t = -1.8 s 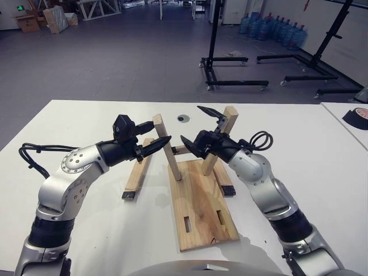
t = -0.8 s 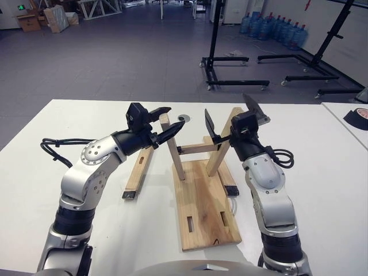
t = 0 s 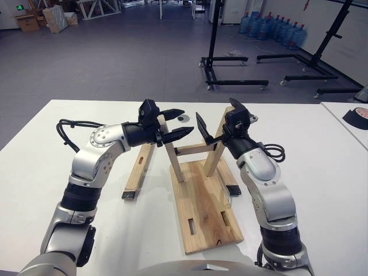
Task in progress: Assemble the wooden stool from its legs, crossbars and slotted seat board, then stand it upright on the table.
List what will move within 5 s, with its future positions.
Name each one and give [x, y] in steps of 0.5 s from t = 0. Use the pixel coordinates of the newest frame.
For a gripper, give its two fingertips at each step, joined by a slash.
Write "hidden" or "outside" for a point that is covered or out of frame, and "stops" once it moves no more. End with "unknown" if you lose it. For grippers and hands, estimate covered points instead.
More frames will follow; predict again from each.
slotted wooden seat board: [205, 203] [203, 203] [208, 203] [208, 202] [212, 202] [210, 202] [209, 201] [204, 197] [189, 190] [184, 188] [184, 187]
wooden stool leg: [171, 148] [170, 149] [173, 150] [171, 152] [175, 156] [174, 152] [173, 150] [172, 143] [166, 135] [164, 132] [164, 132]
wooden stool leg: [220, 142] [217, 142] [219, 140] [216, 139] [216, 139] [218, 139] [218, 138] [220, 138] [214, 135] stops
short wooden crossbar: [195, 149] [193, 149] [195, 148] [193, 149] [195, 150] [196, 148] [197, 147] [196, 143] [189, 138] stops
left gripper: [185, 112]/[194, 128] [183, 112]/[191, 128] [186, 116]/[195, 133] [183, 118]/[191, 136] [186, 114]/[195, 132] [180, 103]/[191, 124] [192, 142]/[200, 164] [181, 151]/[191, 166] [175, 148]/[185, 159] [169, 137]/[181, 149] [112, 136]/[130, 139]
right gripper: [196, 112]/[230, 98] [193, 112]/[225, 99] [194, 117]/[227, 109] [194, 129]/[229, 115] [196, 130]/[229, 112] [202, 122]/[234, 108] [218, 105]/[244, 91] [218, 143]/[238, 124] [209, 159]/[227, 138] [214, 151]/[235, 132] [224, 141]/[243, 133]

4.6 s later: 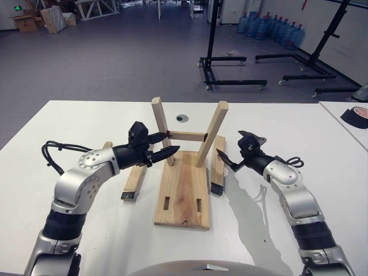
short wooden crossbar with black-taped end: [105, 156] [105, 156] [105, 156] [104, 156] [144, 139] [181, 137] [185, 143] [189, 141] [232, 144] [240, 147] [240, 146]
left gripper: [168, 135]/[180, 147] [98, 137]/[118, 137] [94, 157]/[115, 157] [94, 162]/[107, 163] [131, 145]/[141, 151] [167, 142]/[172, 152] [172, 146]/[177, 156] [169, 143]/[177, 156] [160, 142]/[170, 155] stops
right gripper: [216, 148]/[238, 131] [226, 139]/[244, 133] [219, 141]/[236, 136] [217, 144]/[234, 138] [213, 142]/[224, 140] [202, 131]/[207, 133] [194, 129]/[198, 132] [197, 127]/[201, 130] [238, 132]/[242, 134] [246, 137]/[251, 138] [244, 137]/[250, 137]

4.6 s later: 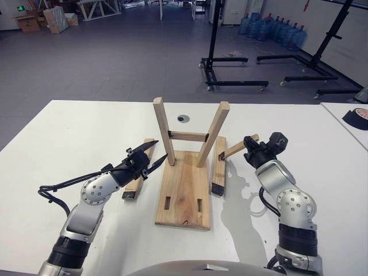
wooden stool leg with black-taped end: [219, 165] [226, 164] [233, 163] [239, 162] [239, 162] [239, 162] [239, 162] [240, 162] [239, 162] [242, 139] [248, 102]
short wooden crossbar with black-taped end: [239, 147] [241, 146] [242, 144] [244, 143] [245, 142] [247, 142] [247, 142] [245, 142] [242, 143] [256, 124] [279, 92]
left gripper: [159, 140]/[168, 154] [159, 141]/[168, 154] [159, 142]/[168, 155] [159, 143]/[168, 155] [158, 143]/[168, 155] [159, 142]/[168, 155] [160, 142]/[169, 155] [157, 147]/[166, 159] [156, 151]/[166, 163] [158, 146]/[168, 157] [159, 136]/[169, 146]
right gripper: [245, 137]/[250, 138] [244, 137]/[250, 137] [242, 136]/[250, 136] [242, 131]/[252, 131] [247, 113]/[263, 112] [249, 103]/[268, 102] [251, 98]/[269, 97] [264, 103]/[285, 103] [252, 145]/[272, 144] [241, 147]/[257, 146] [245, 122]/[257, 124]

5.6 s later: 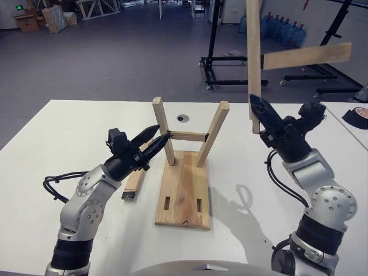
slotted wooden seat board: [184, 187] [185, 187] [185, 187] [185, 187] [185, 187] [185, 185] [187, 182] [187, 182] [188, 181] [189, 180] [185, 182]
wooden stool leg: [164, 132] [164, 132] [164, 132] [164, 132] [164, 132] [164, 131] [162, 131] [163, 130] [165, 130] [164, 129] [156, 132]
wooden stool leg: [212, 135] [212, 135] [212, 135] [212, 135] [212, 135] [210, 133] [208, 130] [208, 130] [210, 129] [208, 127] [201, 128]
short wooden crossbar: [188, 136] [188, 136] [188, 136] [188, 136] [188, 136] [187, 135] [185, 133] [185, 133] [188, 132] [186, 131] [179, 133]
wooden stool leg with black-taped end: [254, 60] [180, 139] [174, 154] [174, 164] [168, 163] [162, 165] [158, 169] [159, 170] [162, 172] [164, 178] [161, 183]
short wooden crossbar with black-taped end: [306, 56] [222, 119] [215, 134] [211, 141] [204, 142] [197, 152] [191, 164] [191, 169] [195, 175] [197, 178] [195, 181]
left gripper: [159, 125]/[170, 133] [148, 112]/[152, 116] [155, 130]/[163, 135] [164, 136]/[166, 143] [162, 136]/[162, 143] [160, 141]/[160, 151] [160, 148]/[161, 161] [162, 151]/[163, 165] [168, 156]/[170, 173] [169, 168]/[172, 187] [151, 183]/[160, 201]
right gripper: [250, 94]/[257, 98] [194, 170]/[198, 158] [190, 185]/[193, 170] [190, 193]/[194, 177] [193, 193]/[194, 178] [199, 192]/[200, 177] [205, 191]/[209, 177] [193, 209]/[201, 187] [194, 212]/[202, 188] [195, 209]/[203, 186] [192, 207]/[202, 187]

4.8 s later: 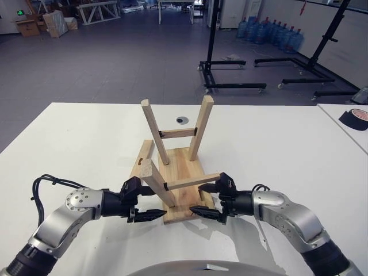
wooden stool leg with black-taped end: [158, 183] [166, 183] [166, 183] [165, 183] [165, 183] [165, 183] [164, 183] [162, 184] [160, 186] [162, 188] [162, 188]
wooden stool leg with black-taped end: [139, 168] [140, 168] [140, 167] [139, 166] [137, 162] [132, 156] [130, 114] [162, 150] [165, 163] [167, 164] [188, 159]
left gripper: [161, 190]/[167, 212] [132, 170]/[147, 181] [127, 168]/[141, 170] [130, 159]/[144, 160] [129, 170]/[144, 171] [123, 165]/[137, 166] [121, 130]/[135, 135] [151, 162]/[154, 171] [155, 175]/[156, 181] [157, 177]/[159, 183] [155, 174]/[157, 181]
right gripper: [189, 208]/[198, 187] [197, 205]/[208, 187] [197, 210]/[208, 192] [195, 209]/[206, 191] [195, 209]/[206, 191] [197, 209]/[208, 191] [208, 167]/[220, 156] [202, 150]/[205, 145] [187, 143]/[191, 143] [181, 145]/[186, 146] [197, 143]/[201, 141]

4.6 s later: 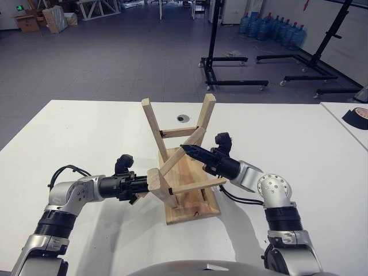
wooden stool leg with black-taped end: [162, 188] [162, 188] [163, 188] [163, 188] [163, 188] [163, 188] [163, 187] [162, 184] [162, 182] stops
wooden stool leg with black-taped end: [168, 164] [193, 158] [217, 152] [238, 150] [241, 164] [236, 164] [231, 163] [229, 161] [231, 161] [233, 162] [229, 161]
short wooden crossbar with black-taped end: [198, 186] [198, 186] [198, 186] [198, 186] [198, 186] [198, 186] [198, 185] [196, 182] [196, 180] [195, 178] [194, 177]
left gripper: [158, 177]/[159, 183] [154, 173]/[156, 180] [151, 170]/[153, 177] [149, 169]/[153, 179] [151, 179]/[161, 195] [152, 181]/[162, 197] [153, 182]/[164, 198] stops
right gripper: [180, 145]/[185, 146] [202, 142]/[205, 140] [223, 138]/[225, 134] [241, 140]/[242, 132] [244, 157]/[242, 146] [239, 159]/[234, 146] [233, 159]/[227, 146] [232, 159]/[225, 145] [234, 162]/[227, 147] [237, 165]/[229, 148] [232, 164]/[225, 148]

